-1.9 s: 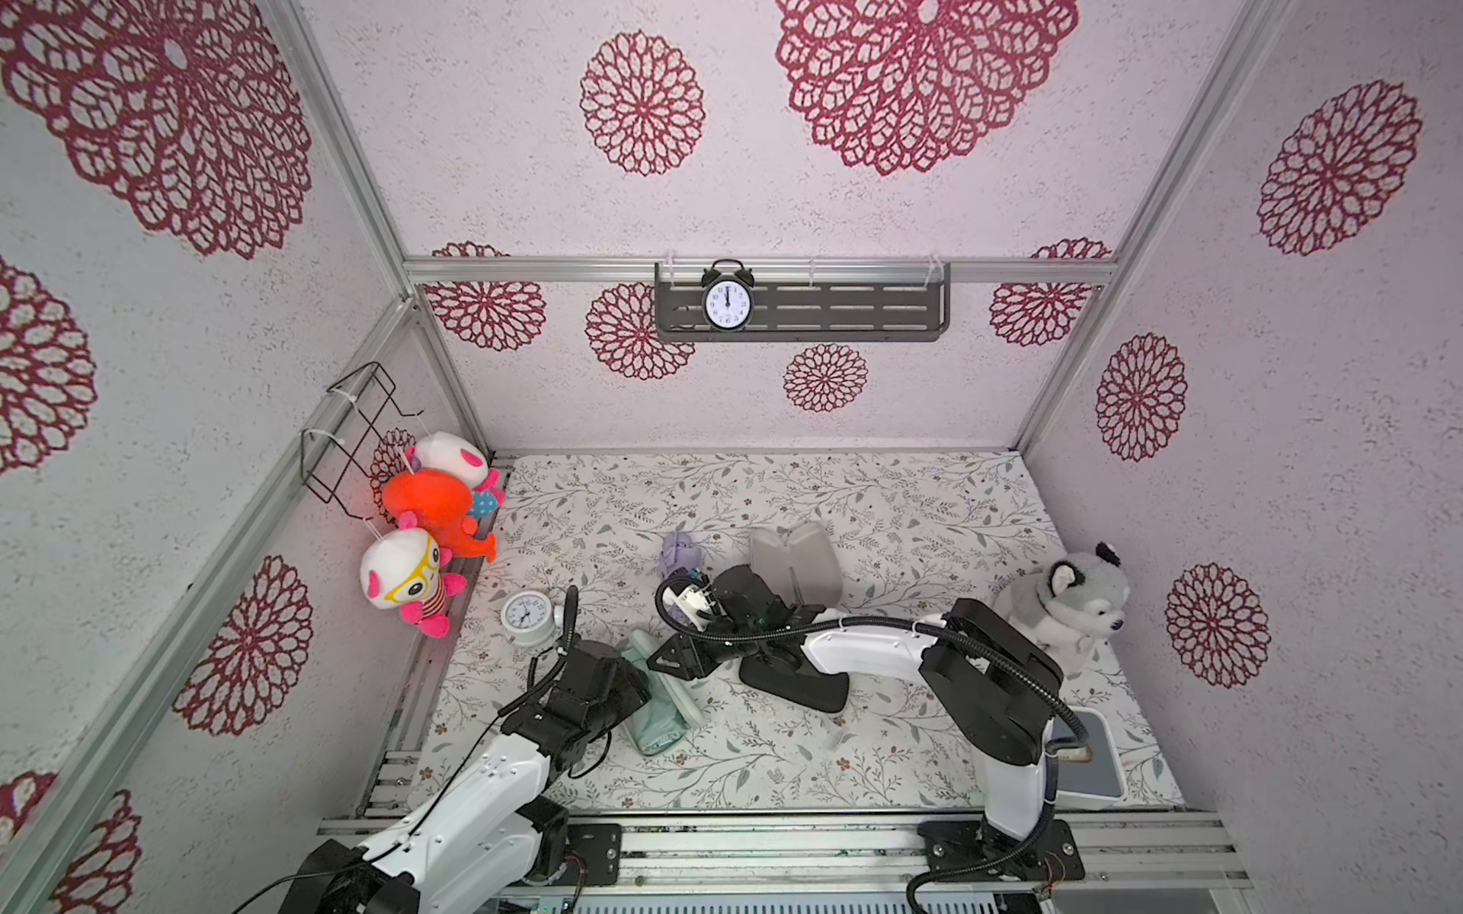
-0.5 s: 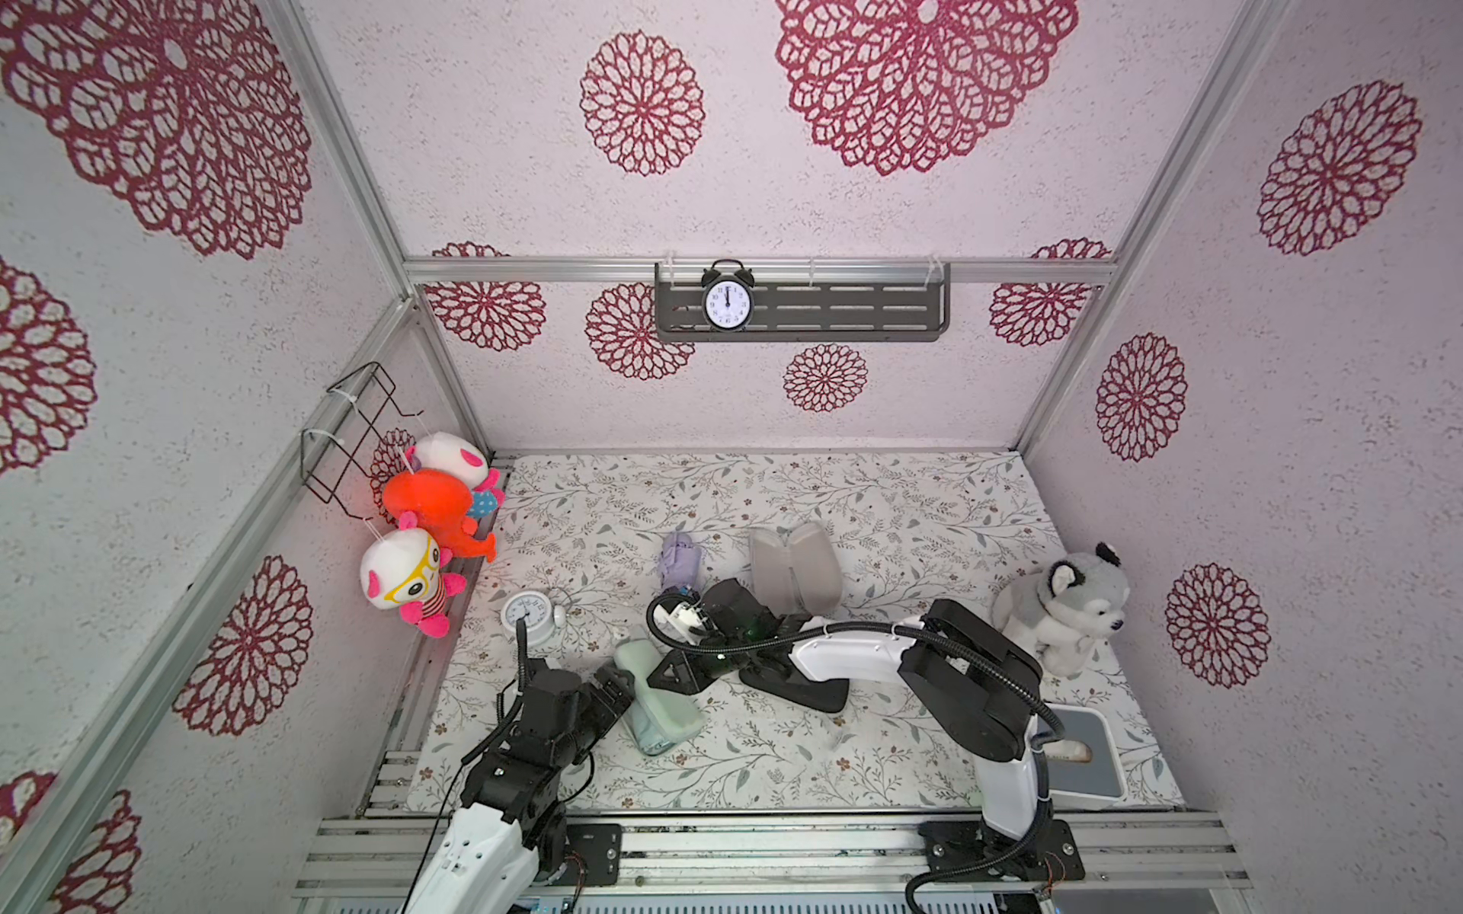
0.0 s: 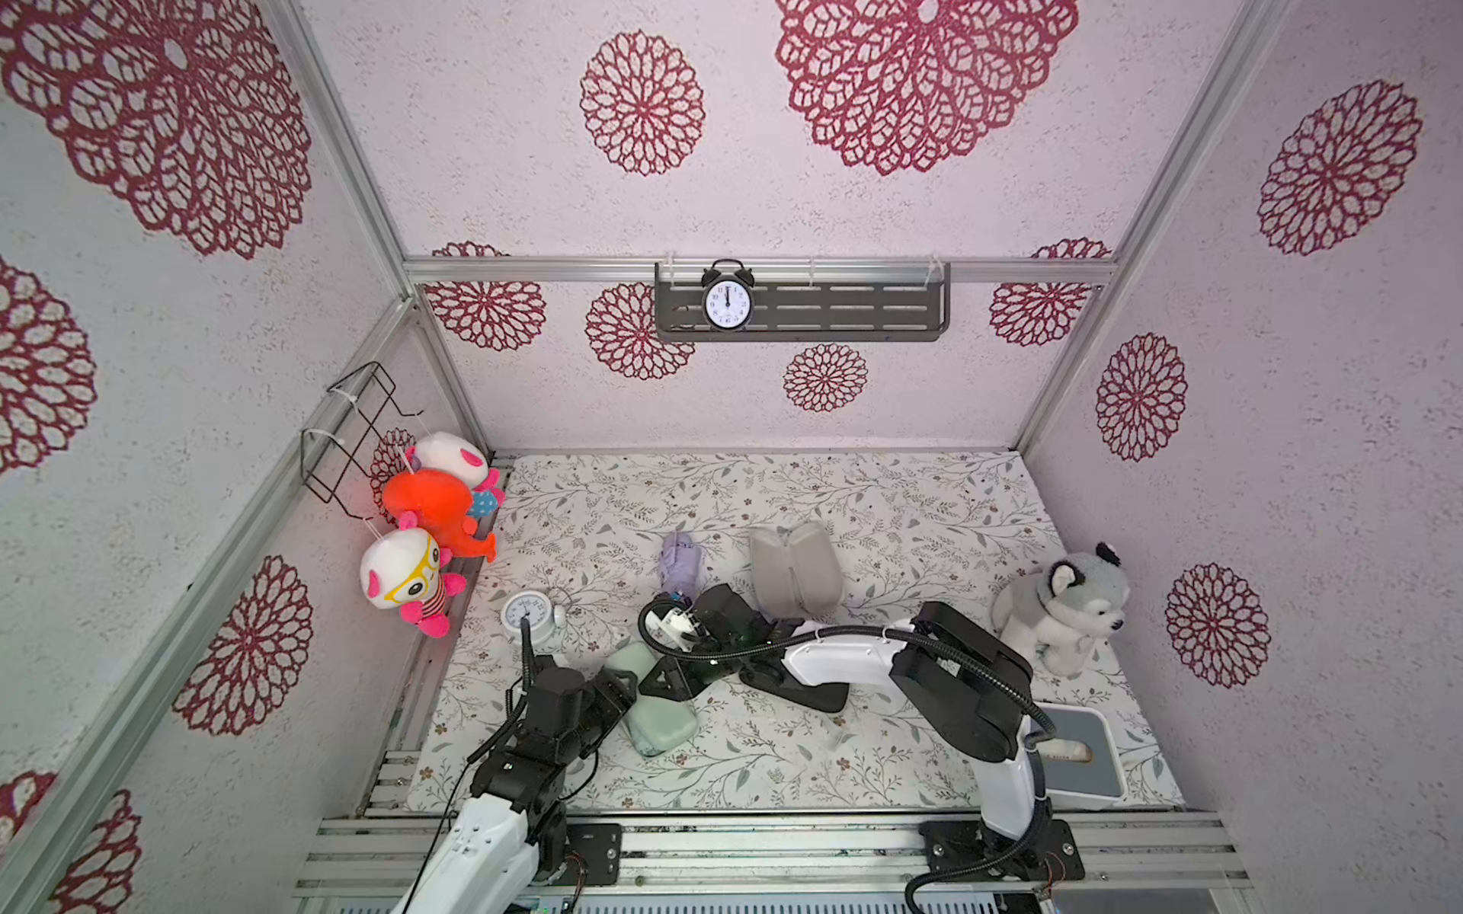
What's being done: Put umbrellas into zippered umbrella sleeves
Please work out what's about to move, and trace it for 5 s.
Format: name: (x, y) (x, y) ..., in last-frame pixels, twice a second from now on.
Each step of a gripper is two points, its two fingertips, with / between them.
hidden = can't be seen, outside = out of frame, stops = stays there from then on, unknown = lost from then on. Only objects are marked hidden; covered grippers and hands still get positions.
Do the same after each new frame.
mint green zippered sleeve: (651, 697) (649, 697) (663, 688) (666, 685) (673, 680) (677, 672) (678, 662) (679, 651) (694, 610) (690, 578) (690, 568)
robot's left gripper: (610, 709)/(633, 678) (619, 700)/(633, 683) (640, 681)/(650, 671) (646, 677)/(652, 670) (653, 669)/(657, 663) (661, 666)/(665, 662) (661, 667)/(678, 648) (675, 647)/(685, 637) (692, 609)/(696, 605) (681, 562)/(685, 561) (692, 555)/(694, 555)
robot's right gripper: (640, 690)/(648, 685) (669, 666)/(686, 659) (660, 670)/(679, 663) (659, 665)/(677, 661) (661, 660)/(680, 658) (666, 656)/(680, 658) (668, 648)/(674, 649) (669, 627)/(674, 629) (674, 597)/(689, 596) (730, 538)/(755, 519) (755, 594)/(765, 561)

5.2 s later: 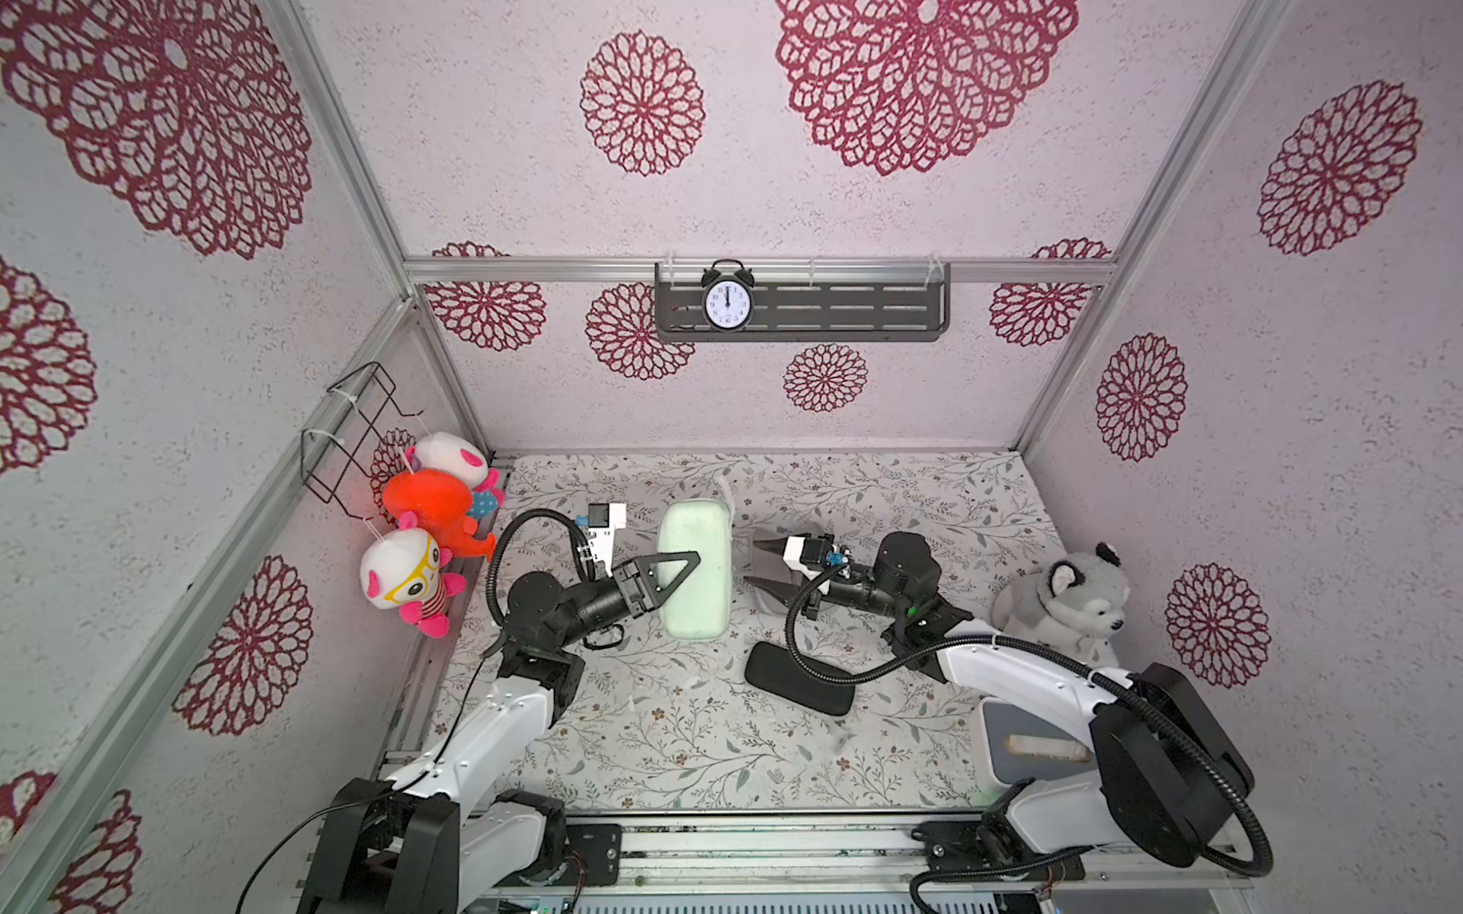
mint green zippered sleeve: (695, 569) (695, 567) (695, 567) (693, 567) (693, 567) (689, 565) (686, 566) (680, 561) (664, 560) (659, 584) (649, 641)
robot's left gripper: (695, 556)/(696, 556) (695, 553)/(697, 553) (694, 555)/(696, 555) (694, 556)/(696, 556) (693, 556)/(695, 556) (690, 551)/(693, 550) (680, 553)/(685, 552) (678, 547)/(688, 545) (653, 551)/(665, 547) (654, 577)/(665, 571) (644, 654)/(654, 647)
robot's right gripper: (745, 578)/(754, 545) (726, 571)/(728, 561) (721, 588)/(726, 560) (725, 572)/(730, 557) (724, 564)/(725, 562) (724, 564)/(724, 562) (719, 631)/(720, 629) (687, 639)/(688, 636) (663, 627)/(665, 625) (663, 638)/(664, 637) (655, 709)/(656, 708)

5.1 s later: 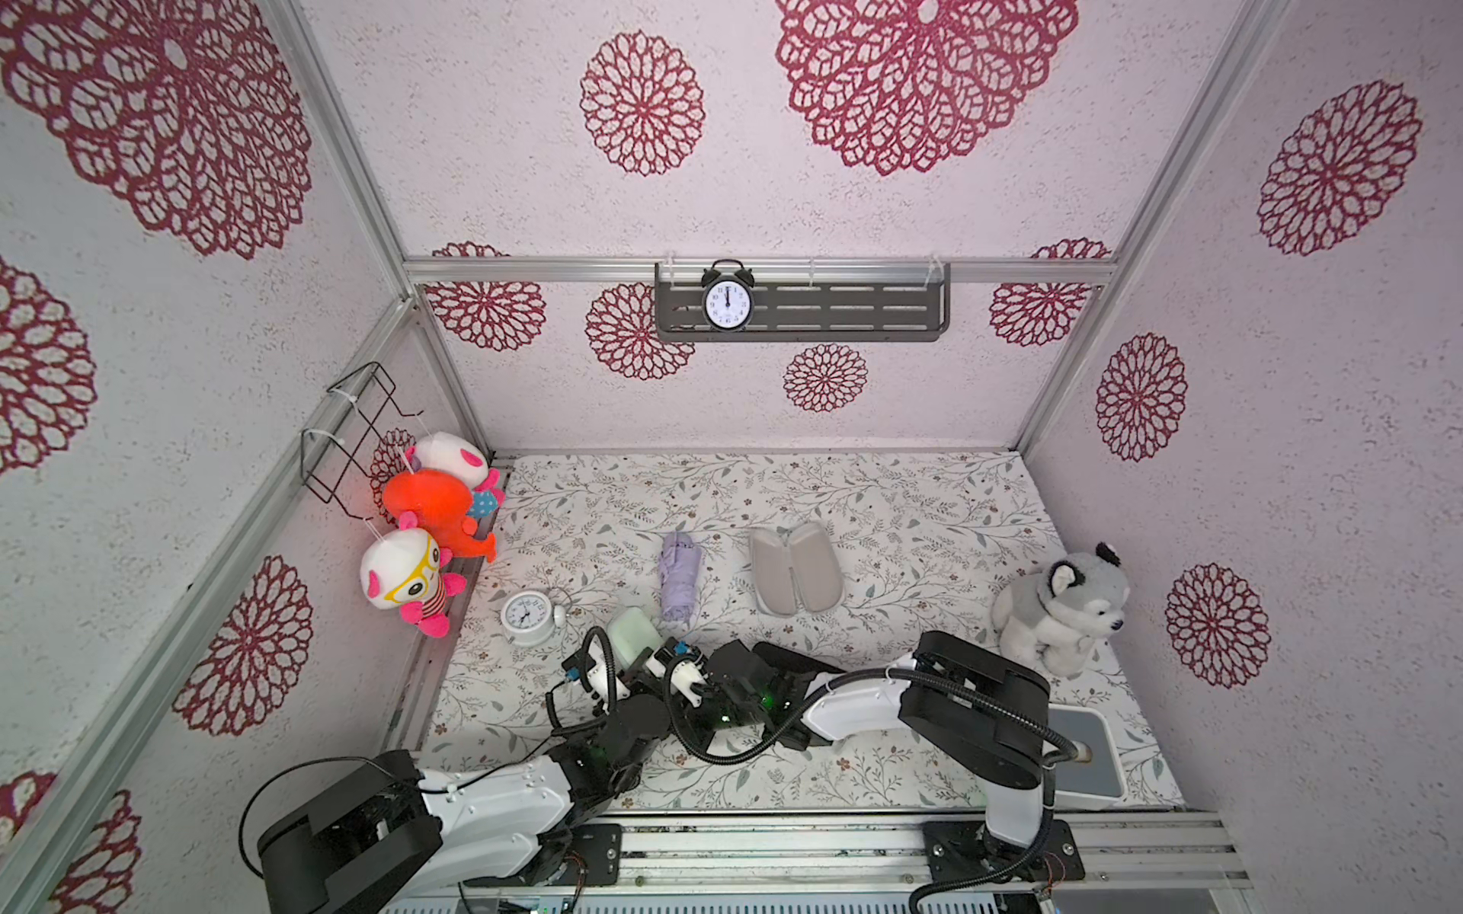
mint green zippered sleeve: (647, 654) (646, 645) (658, 634) (666, 629) (670, 626) (665, 639) (665, 658) (680, 656) (695, 654) stops
robot's left gripper: (641, 661)/(651, 654) (641, 694)/(674, 671) (622, 635)/(659, 620) (610, 653)/(650, 638) (627, 656)/(658, 641) (624, 662)/(648, 646) (637, 670)/(661, 655) (624, 664)/(667, 644) (644, 648)/(684, 636) (664, 639)/(703, 632) (678, 650)/(701, 646)
robot's right gripper: (652, 716)/(653, 714) (674, 674)/(675, 674) (686, 654)/(688, 654) (701, 640)/(702, 639) (694, 649)/(695, 648) (669, 663)/(670, 662) (649, 693)/(650, 692) (680, 704)/(681, 703) (711, 704)/(712, 702) stops

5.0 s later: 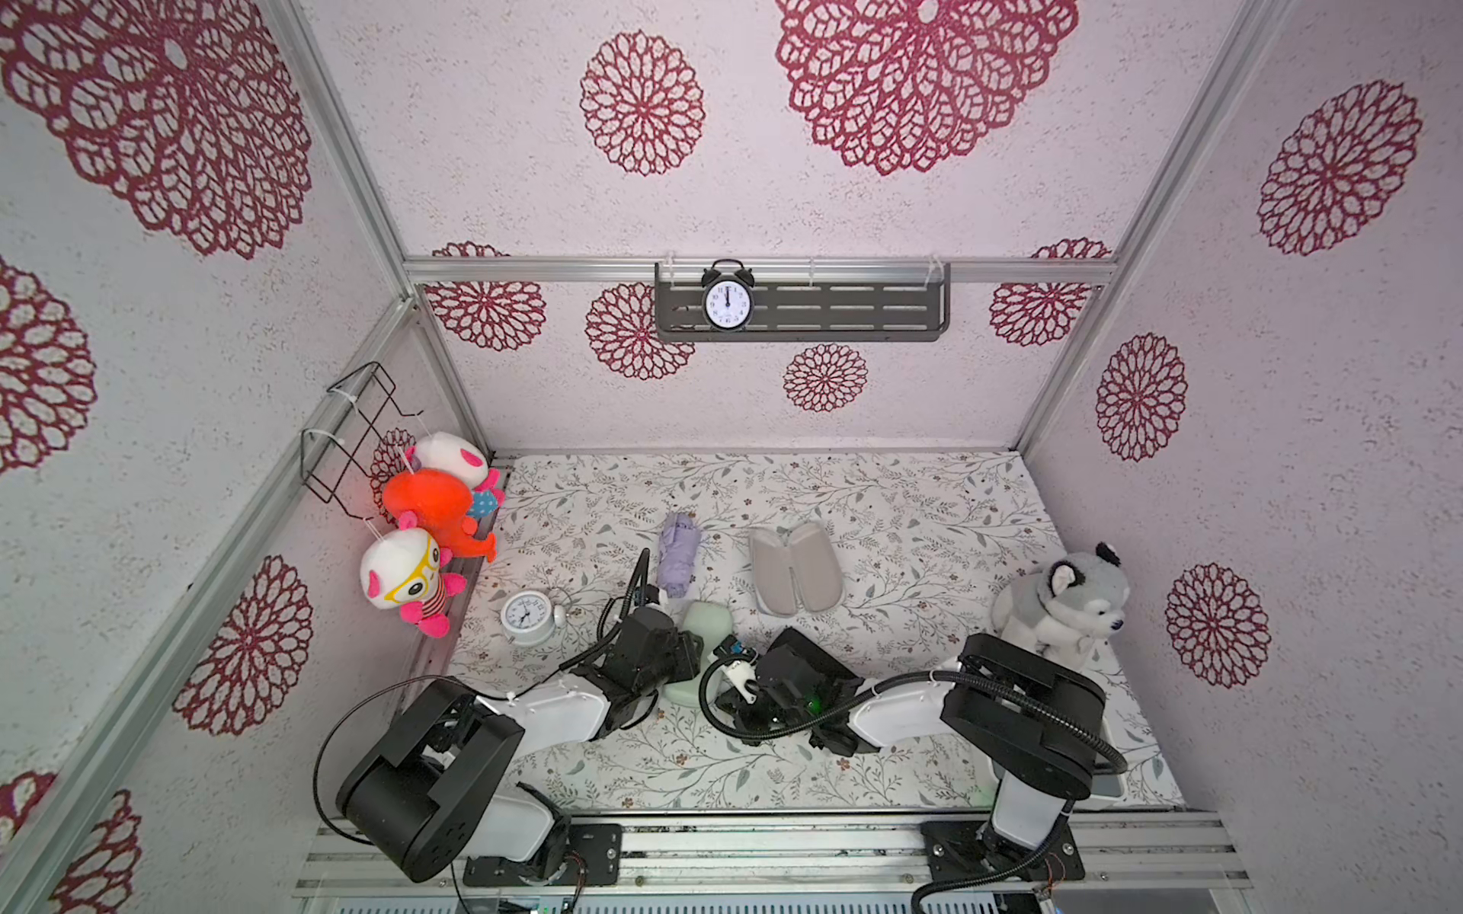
mint green zippered sleeve: (697, 654) (694, 656) (688, 661) (684, 670) (693, 669) (694, 668) (698, 665) (706, 654) (688, 670) (685, 677) (682, 680)
robot's left gripper: (678, 650)/(701, 646) (684, 652)/(704, 647) (667, 664)/(682, 657) (637, 694)/(674, 679) (633, 634)/(680, 627) (632, 631)/(677, 625) (650, 626)/(673, 621) (658, 626)/(678, 622) (631, 640)/(654, 632) (627, 680)/(657, 669) (604, 647)/(658, 627)
robot's right gripper: (718, 706)/(719, 704) (708, 720)/(709, 719) (668, 728)/(669, 727) (715, 725)/(716, 724) (721, 711)/(722, 709) (722, 712)/(723, 710) (724, 707)/(725, 706) (709, 710)/(710, 709) (687, 716)/(689, 714) (713, 728)/(718, 722) (726, 727)/(763, 680)

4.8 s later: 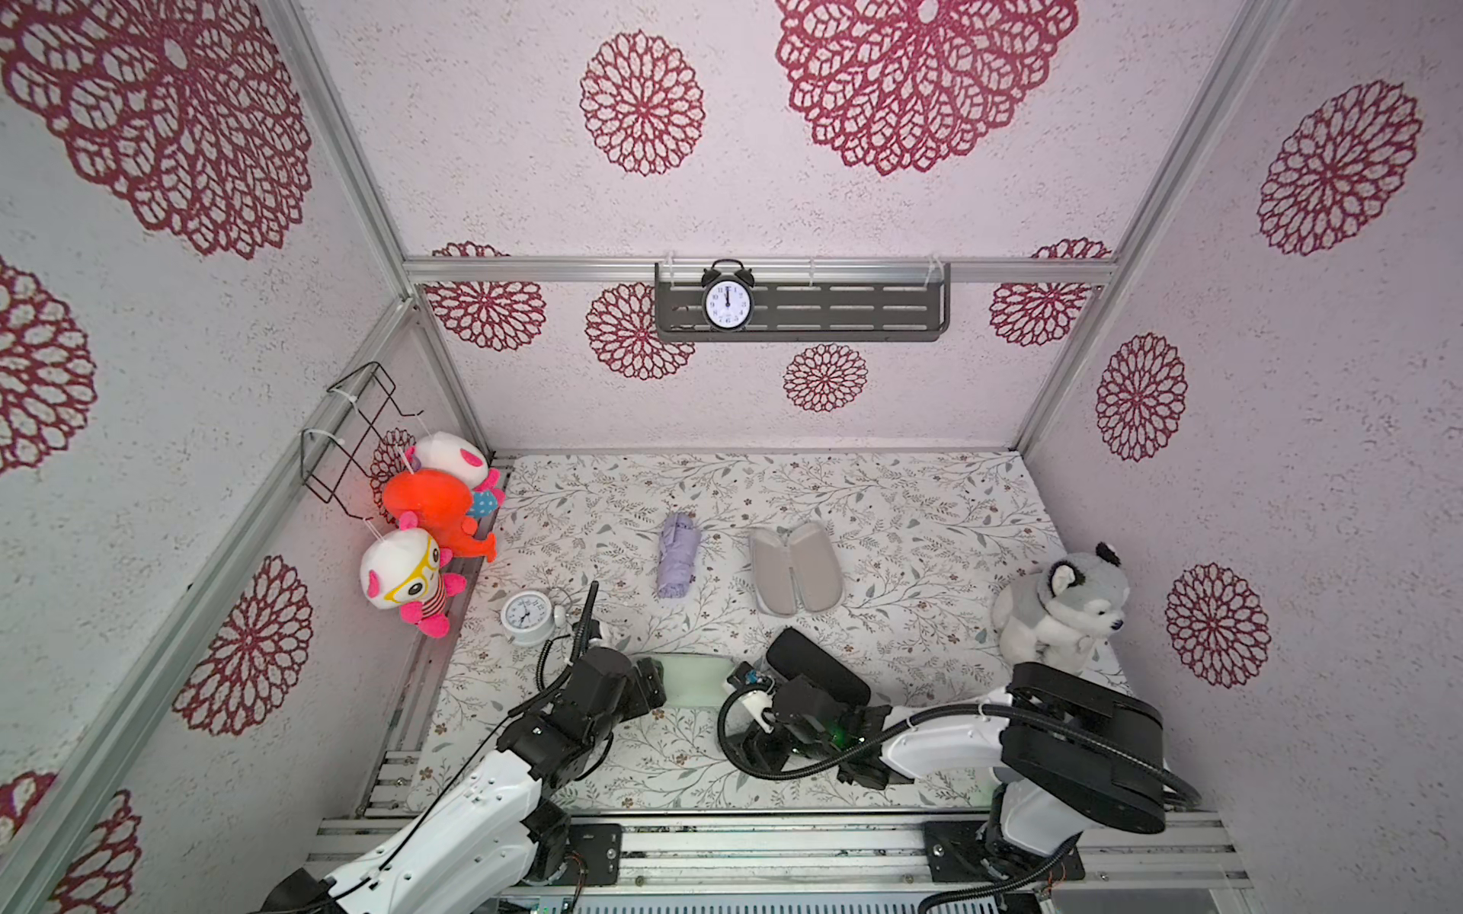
folded lavender umbrella: (677, 555) (677, 555) (677, 555) (677, 555) (690, 539) (776, 559) (773, 567) (768, 574) (764, 574) hidden hidden
lavender sleeve with grey lining: (793, 567) (793, 567) (793, 567) (793, 567) (793, 567) (795, 567) (790, 567) (786, 567) (776, 567) (769, 570) (763, 573)
robot's left gripper: (614, 683)/(661, 667) (614, 585)/(668, 569) (654, 539)/(704, 533) (663, 558)/(695, 555) (684, 534)/(700, 532) (766, 557)/(782, 556) (752, 571)/(777, 569) (736, 553)/(785, 548) (721, 543)/(742, 537) (733, 557)/(747, 552) (717, 556)/(723, 553)
robot's right gripper: (722, 743)/(748, 706) (761, 627)/(808, 598) (805, 552)/(853, 542) (824, 547)/(871, 541) (838, 543)/(884, 542) (842, 543)/(890, 544) (840, 549)/(889, 550) (832, 550)/(878, 549) (797, 551)/(839, 545) (783, 554)/(822, 546) (763, 554)/(800, 542)

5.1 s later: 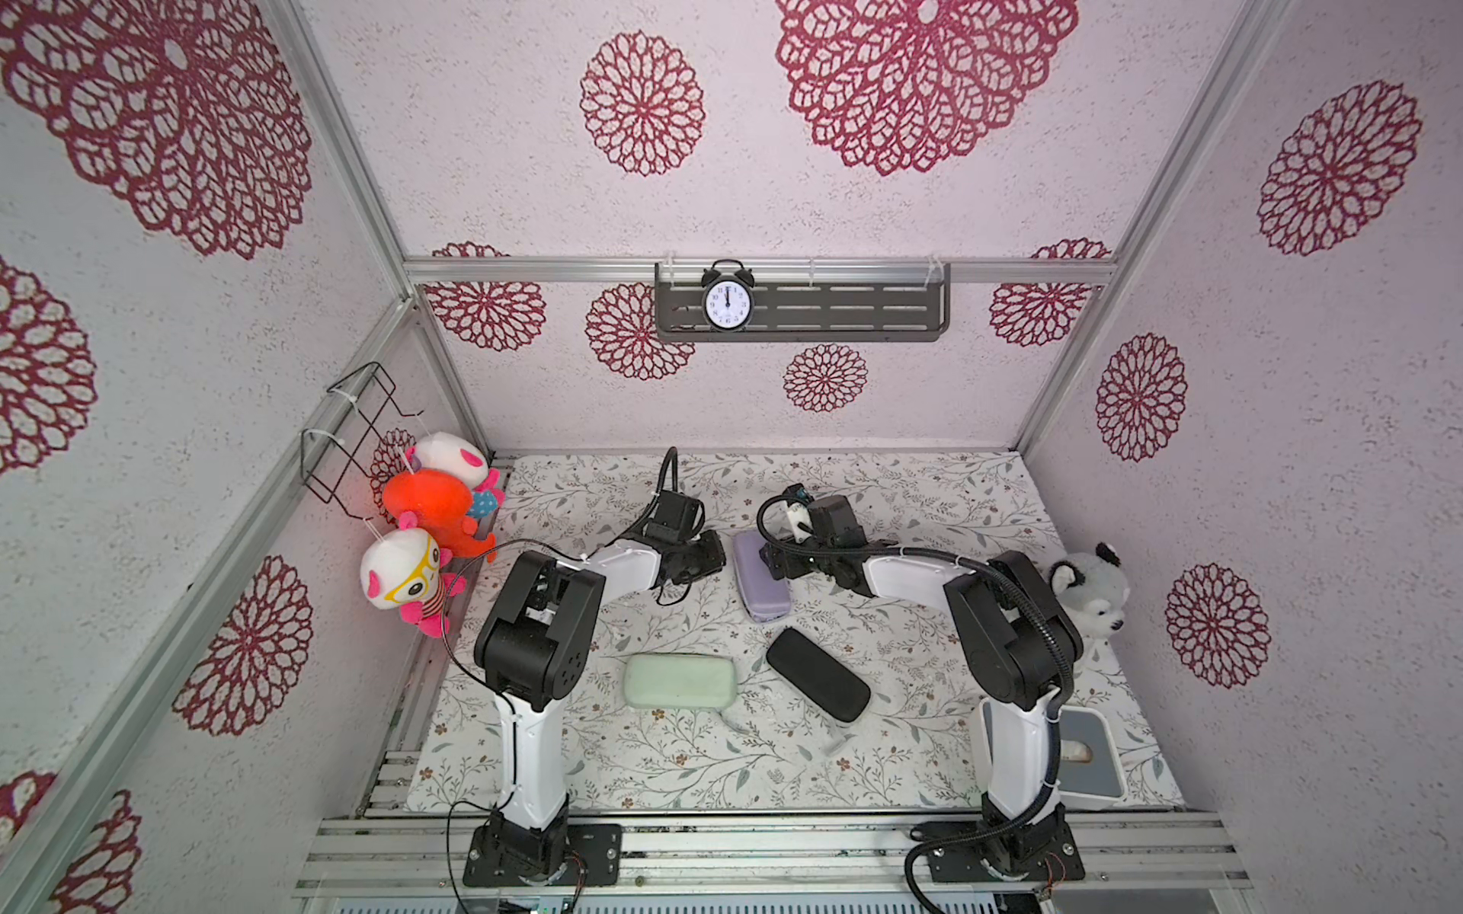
lavender sleeve with grey lining: (761, 574) (760, 574) (760, 575) (757, 577) (752, 578) (748, 575) (744, 572) (739, 570) (742, 556) stops
robot's left gripper: (717, 559)/(724, 556) (720, 573)/(742, 561) (731, 567)/(752, 555) (735, 566)/(742, 560) (730, 572)/(739, 566) (727, 572)/(736, 565) (726, 567)/(738, 558) (710, 569)/(734, 557) (710, 575)/(737, 566) (731, 554)/(753, 555) (747, 561)/(764, 566)
robot's right gripper: (761, 554)/(798, 542) (760, 558)/(797, 546) (744, 575)/(779, 564) (771, 574)/(805, 573) (747, 571)/(769, 574) (742, 565)/(756, 569) (739, 561)/(749, 565) (731, 556)/(738, 559) (743, 540)/(749, 543) (732, 533)/(737, 534) (730, 538)/(735, 537)

